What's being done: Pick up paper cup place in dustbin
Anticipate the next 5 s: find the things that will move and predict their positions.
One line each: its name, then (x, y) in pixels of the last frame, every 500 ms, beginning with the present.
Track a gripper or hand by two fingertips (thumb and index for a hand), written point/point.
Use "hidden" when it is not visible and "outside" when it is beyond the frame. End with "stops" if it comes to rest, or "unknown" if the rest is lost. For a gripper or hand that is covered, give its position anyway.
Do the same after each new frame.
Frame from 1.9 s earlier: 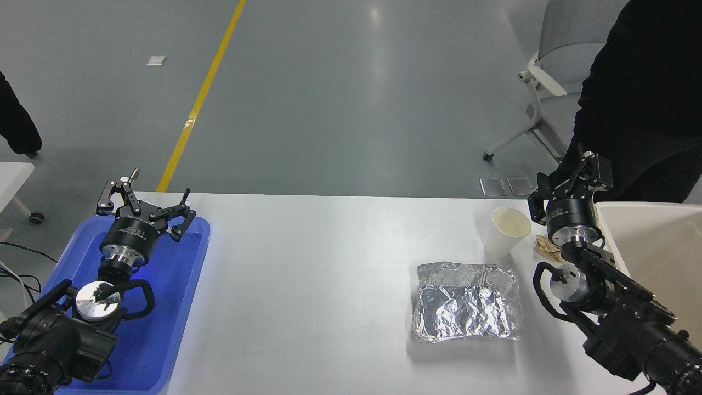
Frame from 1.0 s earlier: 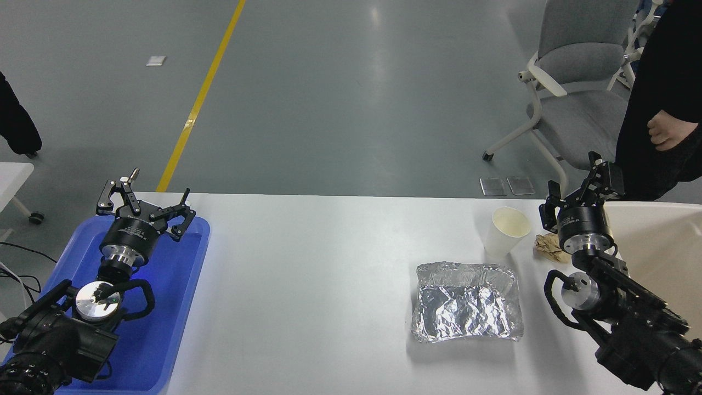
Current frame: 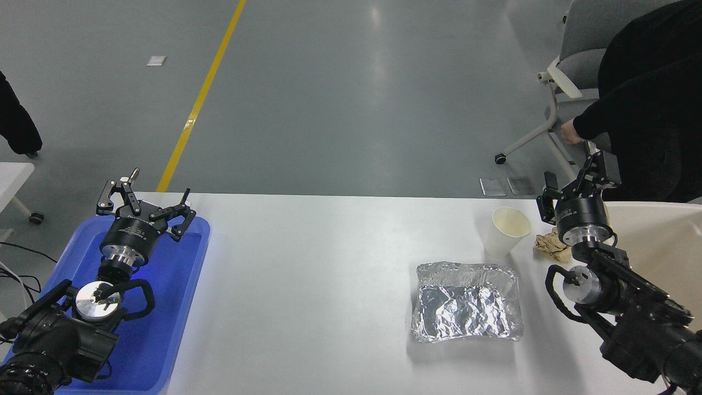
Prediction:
human hand on the left: (566, 127)/(569, 142) (570, 148)/(565, 156) (580, 89)/(573, 101) (610, 85)/(605, 100) outside outside outside outside (672, 155)/(679, 167) (674, 147)/(682, 157) outside
human hand on the right: outside outside (694, 103)/(689, 117) (681, 113)/(675, 123) outside outside outside outside outside outside outside
robot's right gripper: (582, 140)/(546, 168) (603, 89)/(577, 126) (585, 117)/(601, 151) (585, 164)/(628, 179) (567, 186)/(615, 193) (567, 213)/(619, 217) (549, 216)/(599, 222) (531, 217)/(576, 224) (520, 213)/(562, 223) (513, 219)/(553, 228) (516, 224)/(549, 231)

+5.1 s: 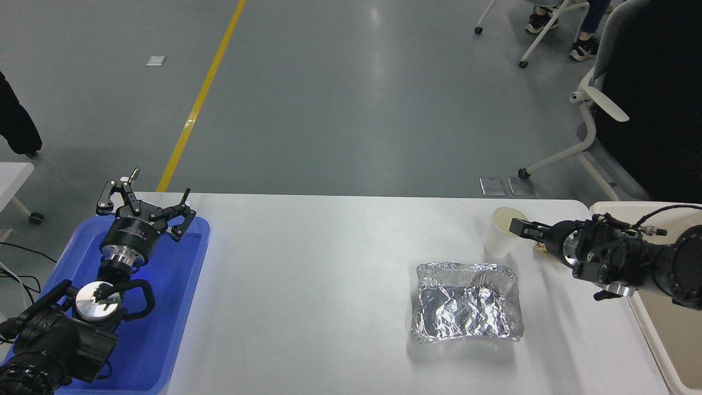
white paper cup: (506, 233) (506, 233) (502, 233) (526, 198) (569, 144) (601, 108) (634, 120) (700, 176) hidden (682, 287) (654, 326)
robot's right gripper: (517, 225)/(547, 233) (521, 238)/(521, 238) (508, 241)/(508, 241) (543, 206)/(543, 206) (591, 147)/(591, 147) (617, 112)/(617, 112) (668, 137)/(668, 137) outside outside outside (695, 277)/outside

